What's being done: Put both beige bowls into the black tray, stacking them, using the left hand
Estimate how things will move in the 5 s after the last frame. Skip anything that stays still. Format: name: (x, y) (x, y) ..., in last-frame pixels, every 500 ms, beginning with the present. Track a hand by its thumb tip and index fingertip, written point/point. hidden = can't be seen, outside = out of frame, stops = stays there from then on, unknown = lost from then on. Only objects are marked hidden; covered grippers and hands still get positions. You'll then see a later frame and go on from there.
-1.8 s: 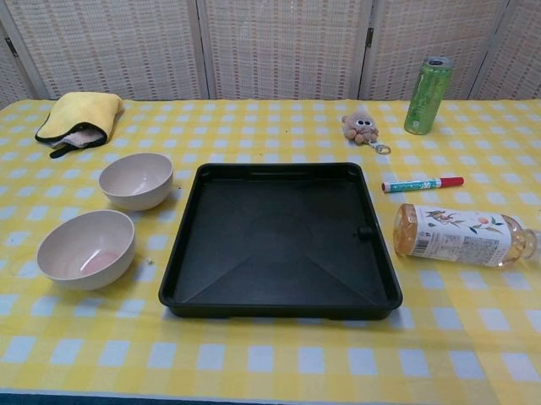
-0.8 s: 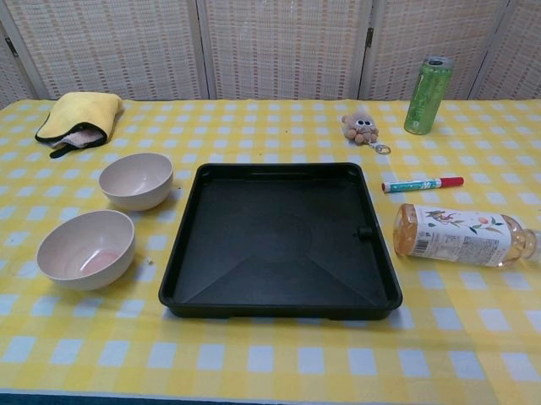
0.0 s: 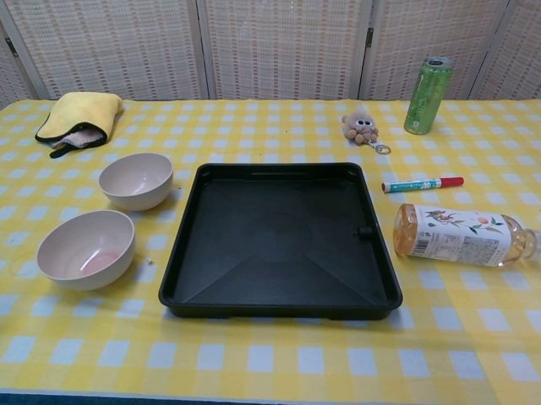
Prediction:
beige bowl with pink stain: (86, 250) (86, 250) (86, 250) (98, 243) (108, 225) (154, 203) (238, 203) (276, 207) (280, 206) stops
silver and black robot hand: outside outside (53, 301)/(81, 266) (69, 286)/(78, 270) (79, 266)/(78, 258) (127, 243)/(127, 234) (210, 240)/(211, 231) (251, 238)/(253, 229) (255, 227)/(266, 211) (240, 213)/(259, 188) (165, 192)/(173, 174)

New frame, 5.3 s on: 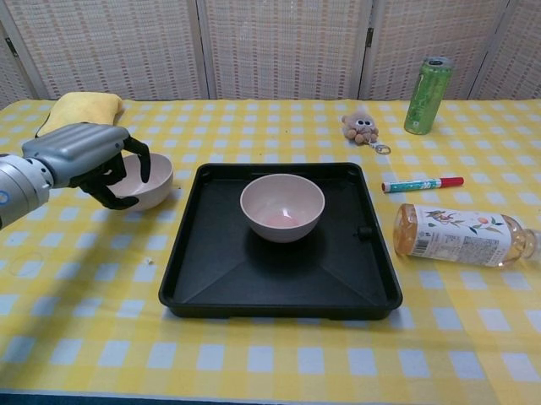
plain beige bowl: (136, 181) (136, 181) (137, 181) (140, 175) (158, 159) (201, 148) (256, 156) (272, 175) (281, 191) (279, 200) (279, 200)
silver and black robot hand: (137, 200)/(145, 181) (130, 204)/(133, 189) (128, 203)/(128, 190) (132, 200)/(130, 189) (145, 193)/(143, 184) (182, 186)/(180, 176) (234, 196)/(233, 186) (251, 211)/(250, 201) (260, 221)/(264, 208) (249, 196)/(271, 166) (99, 144)/(129, 90)

